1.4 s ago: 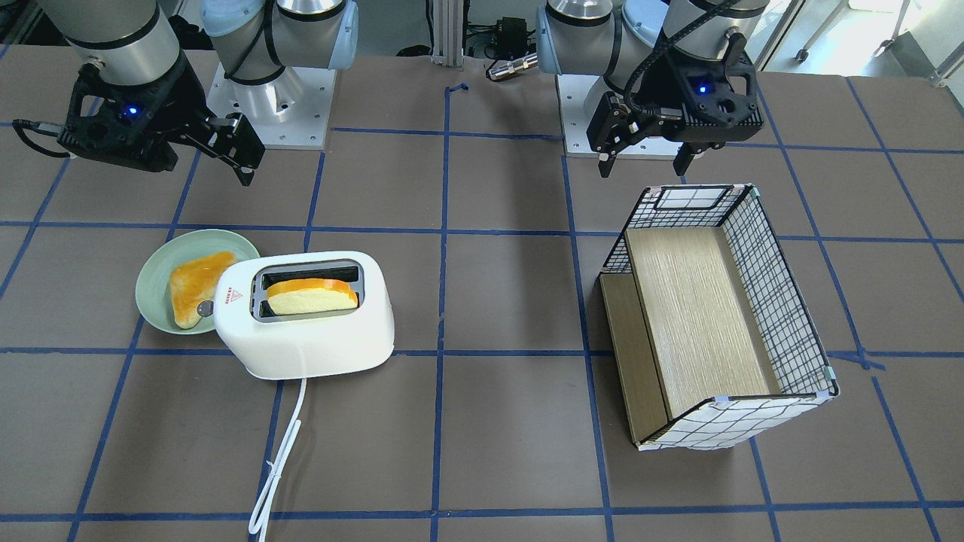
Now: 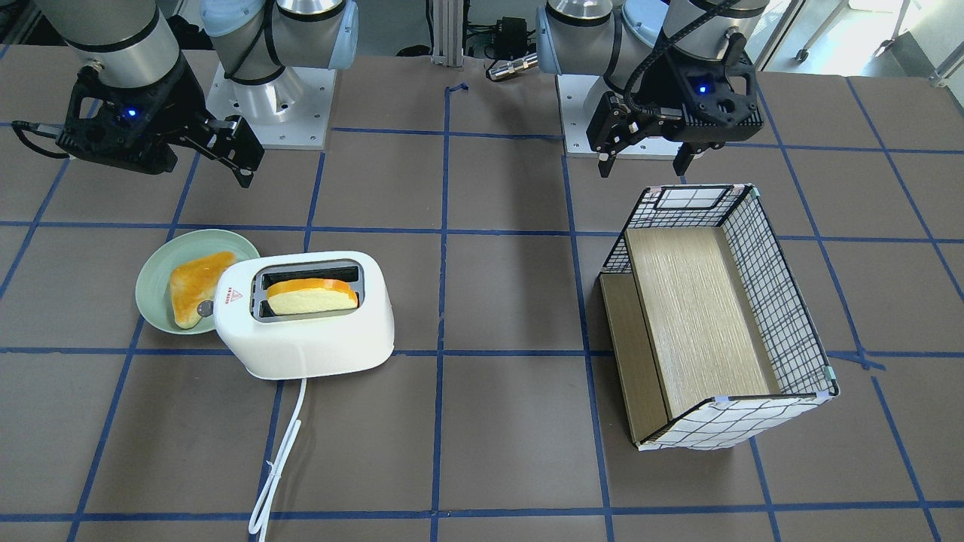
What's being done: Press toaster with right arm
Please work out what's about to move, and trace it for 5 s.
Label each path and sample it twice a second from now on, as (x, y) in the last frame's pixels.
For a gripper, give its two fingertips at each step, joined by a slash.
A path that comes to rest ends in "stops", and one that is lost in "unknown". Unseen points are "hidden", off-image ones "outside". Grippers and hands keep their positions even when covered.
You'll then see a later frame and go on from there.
robot's right gripper: (246, 182)/(176, 167) (246, 182)/(176, 168) (243, 185)/(177, 171) (217, 195)/(195, 190) (202, 207)/(202, 207) (156, 231)/(155, 231) (142, 259)/(141, 259) (185, 264)/(185, 264) (205, 278)/(204, 278) stops

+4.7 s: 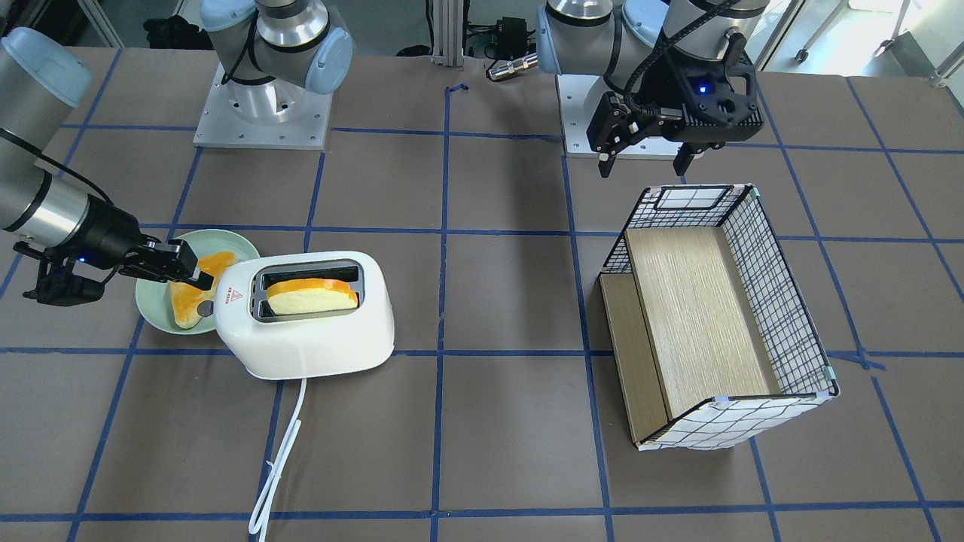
robot's right gripper: (209, 285)/(209, 285) (207, 287)/(207, 287) (211, 294)/(211, 294) (214, 302)/(213, 302) (216, 309)/(216, 309) (218, 314)/(218, 314) (213, 313)/(213, 313) (200, 302)/(199, 302) (185, 276)/(151, 273) (136, 232)/(82, 225) (196, 217)/(130, 206)

